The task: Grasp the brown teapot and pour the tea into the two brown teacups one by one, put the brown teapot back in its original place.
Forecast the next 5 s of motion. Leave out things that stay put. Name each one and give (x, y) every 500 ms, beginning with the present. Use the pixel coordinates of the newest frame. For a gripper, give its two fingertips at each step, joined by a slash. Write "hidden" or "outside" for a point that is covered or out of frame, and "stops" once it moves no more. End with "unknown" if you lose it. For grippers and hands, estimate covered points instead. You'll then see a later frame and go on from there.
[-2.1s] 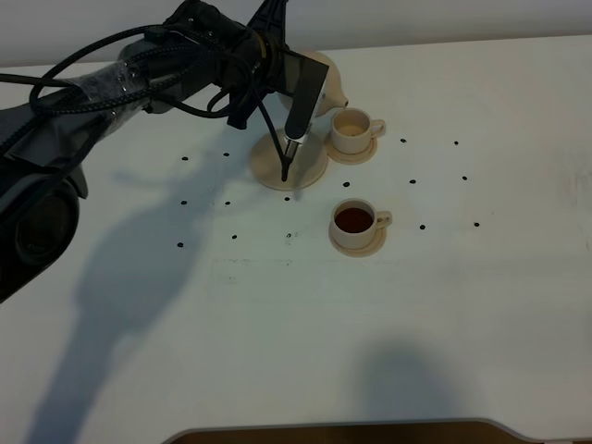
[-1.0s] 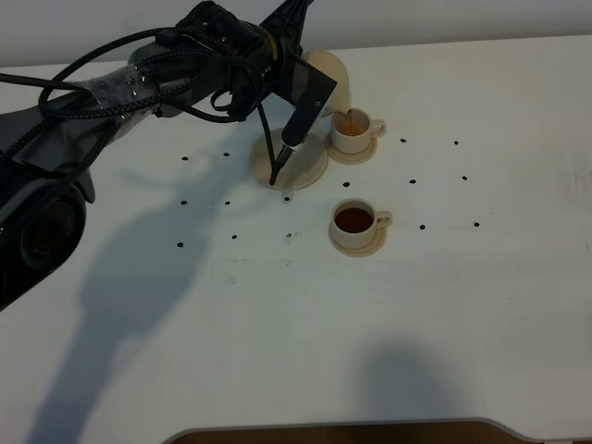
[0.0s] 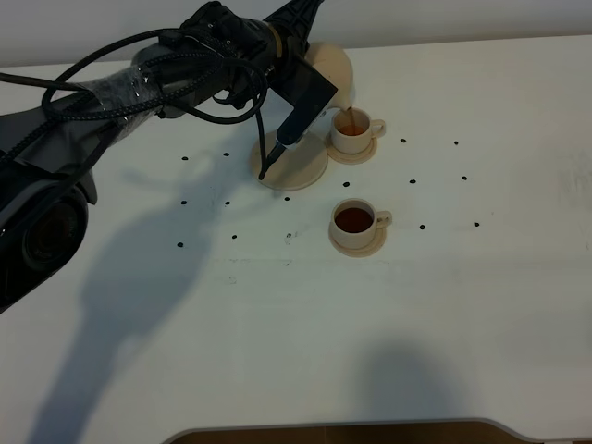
brown teapot: (322, 76) (323, 76) (325, 75) (326, 71) (326, 70) (327, 70) (329, 71) (330, 76) (315, 79) (300, 88) (306, 114)
black robot gripper: (297, 58)/(302, 49) (300, 57)/(305, 48) (303, 54)/(308, 45) (305, 51)/(310, 41) (306, 50)/(311, 40) (307, 49)/(312, 40) (308, 50)/(314, 41) (307, 55)/(313, 46) (283, 70)/(288, 61) (263, 96)/(265, 87) (282, 136)/(273, 130)

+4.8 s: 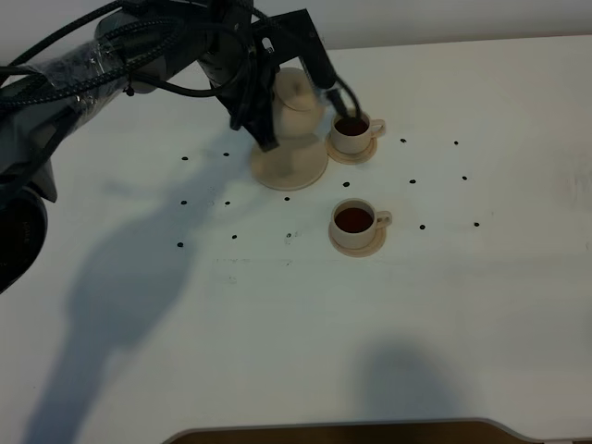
brown teapot: (293, 102) (324, 127) (338, 132) (300, 118) (280, 122) (279, 140) (281, 148) stops
black robot gripper: (261, 123)/(257, 113) (302, 150)/(293, 144) (320, 158)/(310, 152) (285, 145)/(274, 140) (266, 152)/(255, 147) (265, 170)/(254, 165) (266, 178)/(256, 173) (269, 179)/(252, 175) (192, 241)/(154, 228) (97, 341)/(61, 335) outside

